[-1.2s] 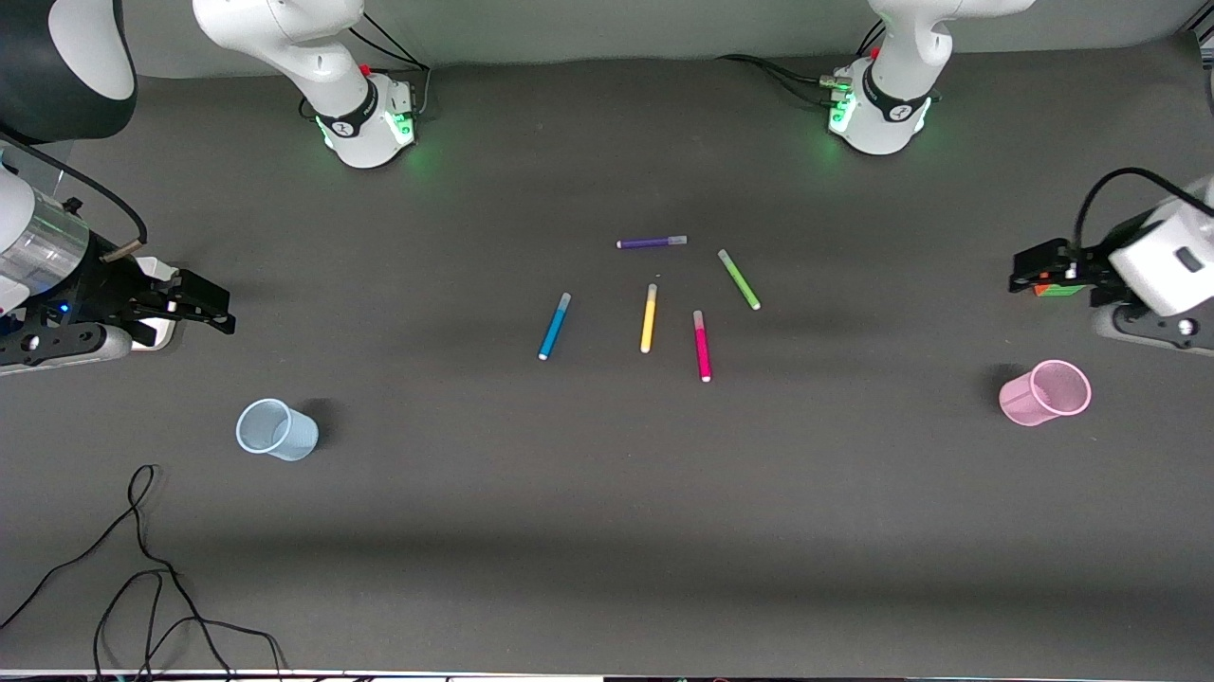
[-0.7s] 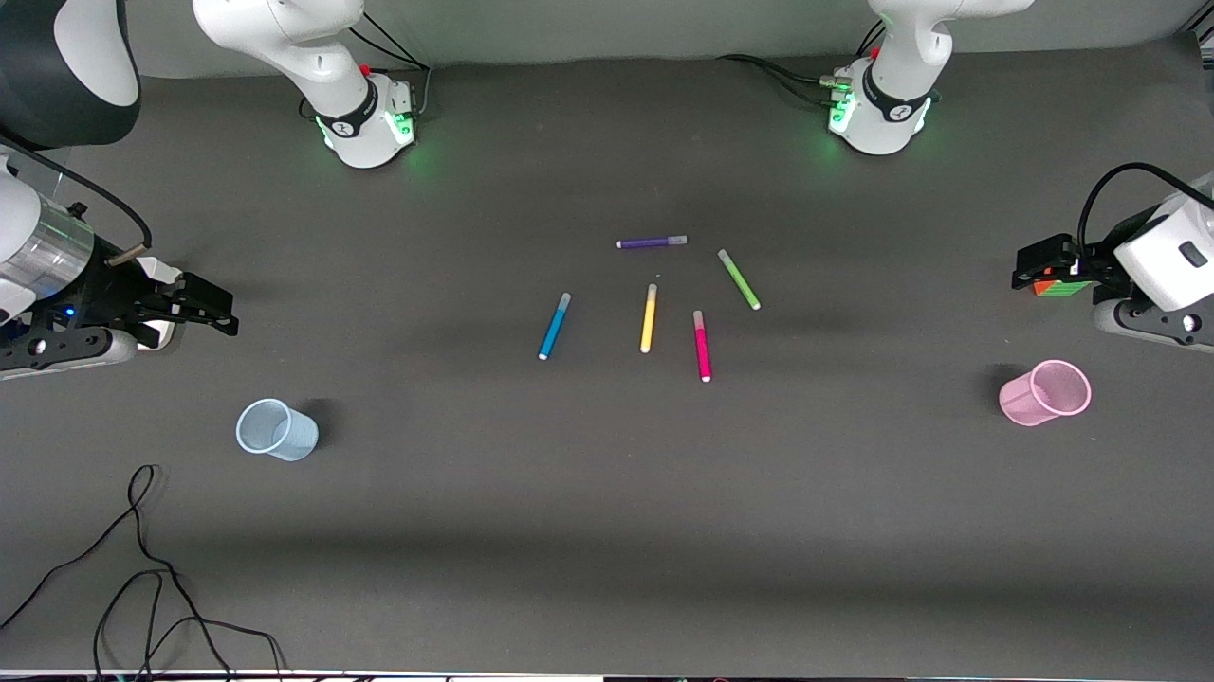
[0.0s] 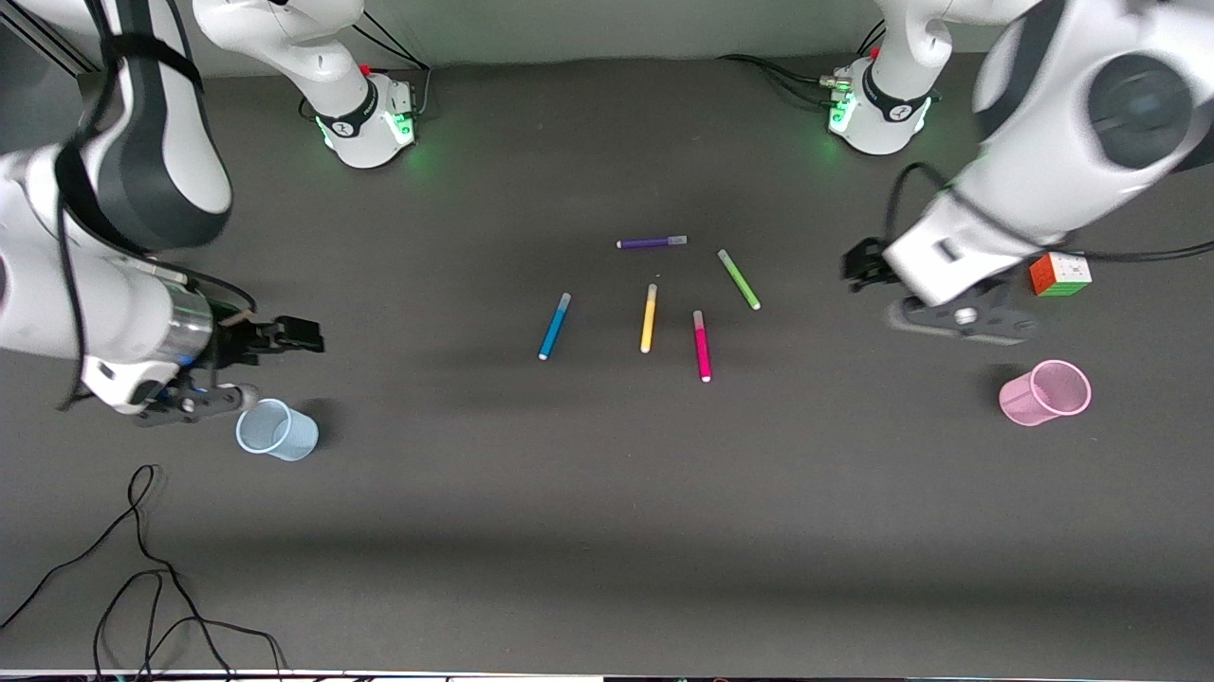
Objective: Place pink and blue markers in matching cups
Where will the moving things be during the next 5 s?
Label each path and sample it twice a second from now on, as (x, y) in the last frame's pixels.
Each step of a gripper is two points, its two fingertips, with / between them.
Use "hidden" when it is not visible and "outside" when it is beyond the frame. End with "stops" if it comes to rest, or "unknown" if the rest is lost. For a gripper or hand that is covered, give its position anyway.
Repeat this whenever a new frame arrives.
blue marker: (554, 326) (554, 326) (554, 326) (554, 326) (554, 326) (555, 326) (533, 332) (464, 352) (387, 375) hidden hidden
pink marker: (702, 347) (702, 347) (702, 347) hidden (702, 347) (697, 348) (715, 355) (783, 364) (928, 369) (1049, 365) (1076, 367)
robot's left gripper: (857, 287)/(929, 296) (752, 349)/(812, 352) (715, 369)/(766, 366) (689, 337)/(733, 337) (678, 341)/(720, 343) (681, 345)/(705, 346) (687, 348)/(699, 348) (763, 359)/(776, 359) (926, 361)/(940, 365) (1057, 348)/(1070, 357) (1089, 347)/(1100, 357)
robot's right gripper: (263, 357)/(323, 345) (410, 349)/(466, 343) (512, 343)/(563, 346) (509, 349)/(555, 359) (518, 342)/(561, 352) (539, 342)/(555, 346) (542, 346)/(551, 348) (448, 375)/(458, 378) (314, 428)/(326, 430) (207, 469)/(220, 469) (232, 455)/(244, 455)

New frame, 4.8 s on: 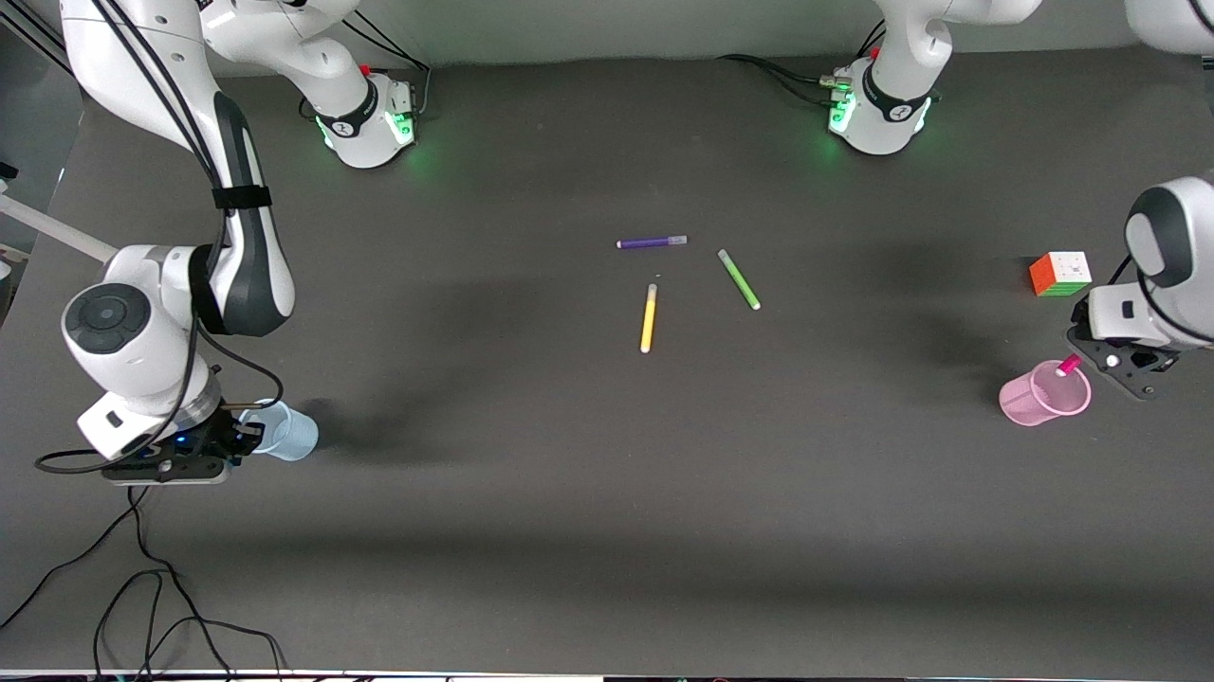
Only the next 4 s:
pink marker: (1079, 356) (1070, 382) (1065, 398) (1060, 409) (1057, 414) (1057, 415) (1054, 404) stops
robot's left gripper: (1089, 338)/(1101, 347) (1088, 361)/(1098, 371) (1093, 379)/(1103, 389) (1085, 391)/(1094, 402) (1078, 392)/(1088, 403) (1063, 379)/(1102, 422) (1113, 356)/(1172, 405) (1114, 326)/(1198, 366) (1015, 322)/(1091, 333)
robot's right gripper: (225, 460)/(237, 459) (237, 453)/(249, 453) (223, 449)/(263, 448) (211, 417)/(276, 417) (201, 351)/(269, 344) (198, 342)/(266, 335) (214, 340)/(282, 328) (179, 306)/(247, 294) (159, 301)/(229, 291)

